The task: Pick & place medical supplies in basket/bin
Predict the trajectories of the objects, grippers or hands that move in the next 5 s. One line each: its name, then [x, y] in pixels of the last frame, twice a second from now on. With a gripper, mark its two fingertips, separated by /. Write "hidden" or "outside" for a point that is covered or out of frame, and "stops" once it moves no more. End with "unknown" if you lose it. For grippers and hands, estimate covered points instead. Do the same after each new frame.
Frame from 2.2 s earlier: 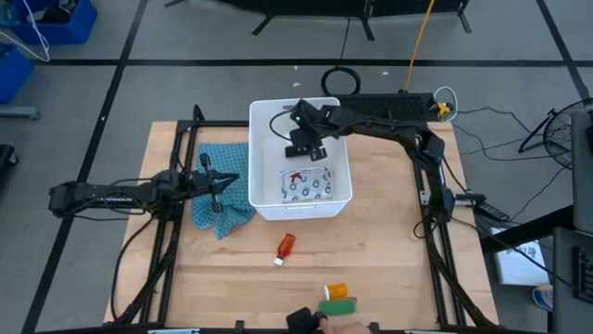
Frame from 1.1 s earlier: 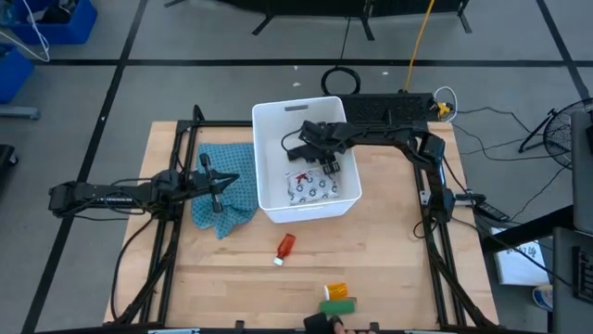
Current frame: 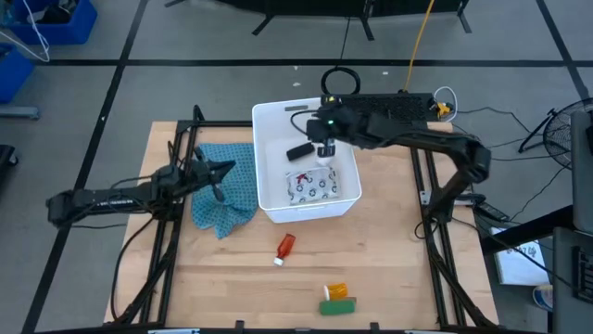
robot's left gripper: [235, 162]/[236, 163] [237, 157]/[237, 158] [241, 151]/[241, 151] [248, 149]/[248, 149] [255, 149]/[255, 149] [264, 148]/[264, 148] [262, 149]/[262, 149] [249, 147]/[249, 147] [245, 171]/[245, 171] [244, 175]/[244, 175] [242, 180]/[242, 180]
robot's right gripper: [313, 126]/[313, 116] [337, 118]/[337, 118] [376, 133]/[376, 133] [380, 164]/[380, 164] [361, 187]/[361, 187] [351, 192]/[351, 192] [351, 195]/[351, 195] [361, 199]/[361, 199] [364, 214]/[364, 214] [361, 199]/[361, 199] [363, 192]/[363, 192]

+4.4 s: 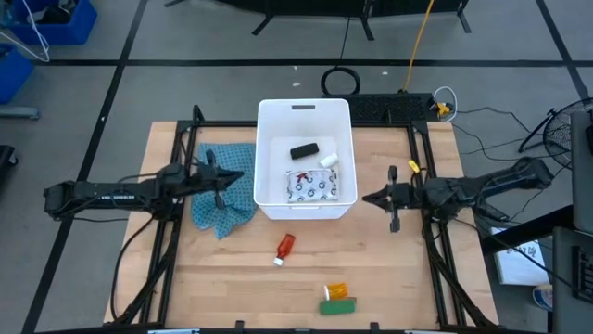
red bottle with white cap: [284, 249] [284, 249] [284, 249] [284, 249] [284, 249] hidden hidden hidden hidden hidden [271, 237]
robot's left gripper: [244, 173]/[244, 173] [244, 181]/[244, 181] [242, 188]/[242, 188] [280, 236]/[280, 236] [287, 249]/[287, 250] [283, 242]/[291, 257] [280, 236]/[293, 257] [282, 235]/[294, 255] [282, 239]/[290, 257] [286, 244]/[288, 253] [272, 229]/[273, 241]
robot's right gripper: [363, 198]/[363, 198] [362, 197]/[362, 197] [365, 185]/[365, 185] stops

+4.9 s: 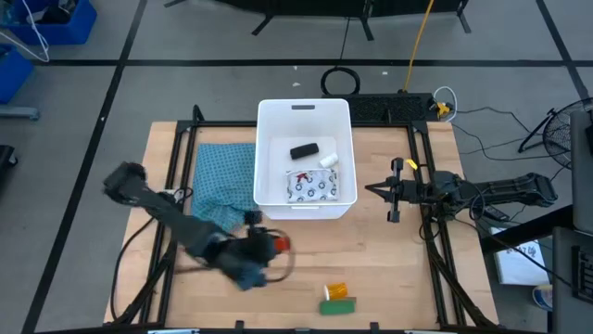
red bottle with white cap: [277, 246] [245, 201] [212, 156] [265, 141] [303, 143] [300, 154] hidden [300, 163] stops
robot's left gripper: [280, 237]/[281, 248] [235, 186]/[238, 198] [217, 150]/[221, 159] [276, 132]/[281, 142] [305, 142]/[307, 150] [297, 155]/[300, 161] [298, 148]/[302, 162] [294, 123]/[294, 141] [251, 160]/[251, 160] [244, 184]/[244, 184] [245, 190]/[245, 190]

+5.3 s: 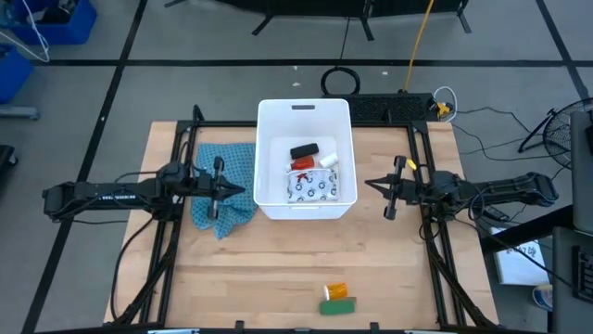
green bandage roll: [337, 307] [337, 307] [337, 307] [337, 307] [337, 307] [338, 306] [339, 303] [338, 285] [339, 254] [354, 234] [349, 220]
robot's left gripper: [245, 190]/[245, 190] [245, 184]/[245, 186] [245, 184]/[245, 186] [245, 179]/[245, 181] [244, 177]/[245, 180] [245, 178]/[245, 180] [245, 178]/[245, 180] [245, 178]/[245, 180] [245, 178]/[245, 180] [244, 172]/[244, 174] [243, 169]/[244, 172]
robot's right gripper: [366, 181]/[366, 181] [357, 199]/[357, 199] [348, 258]/[348, 258] [341, 298]/[341, 296] [344, 320]/[341, 306] [345, 315]/[342, 301] [346, 311]/[345, 302] [340, 313]/[338, 308] [346, 251]/[345, 247] [356, 239]/[355, 235] [351, 226]/[351, 222]

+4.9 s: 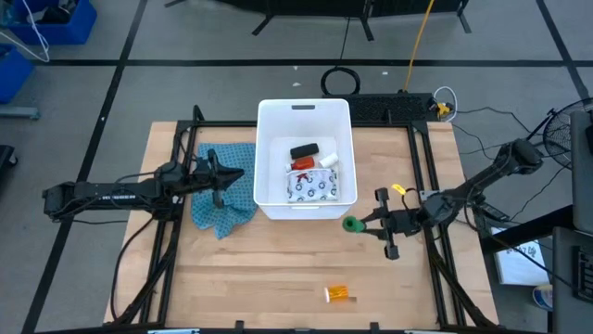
green bandage roll: [353, 225] [334, 201] [315, 177] [299, 160] [298, 163] [299, 159] stops
robot's right gripper: [355, 229]/[355, 225] [326, 171]/[327, 168] [307, 130]/[307, 127] [305, 164]/[304, 162] [304, 165]/[304, 161] [303, 157]/[303, 146] [324, 125]/[324, 124] [353, 189]/[353, 189] [362, 208]/[362, 208] [373, 218]/[373, 218] [372, 221]/[372, 221]

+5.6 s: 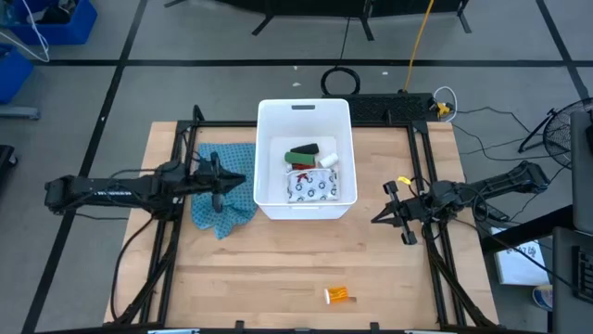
orange pill bottle: [336, 295] [336, 295] [336, 295] [336, 295] [336, 294] [336, 296] [336, 291] [337, 290] [337, 292] [331, 290] [321, 288]
robot's left gripper: [246, 176]/[246, 179] [260, 198]/[260, 200] [316, 237]/[317, 239] [330, 273]/[328, 295] [342, 280]/[341, 308] [337, 283]/[338, 309] [328, 272]/[332, 296] [336, 272]/[333, 296] [335, 276]/[331, 296] [340, 283]/[335, 298] [322, 251]/[318, 264]
robot's right gripper: [372, 221]/[372, 221] [372, 221]/[372, 221] [369, 212]/[369, 212] [368, 211]/[368, 211] [366, 205]/[366, 205] stops

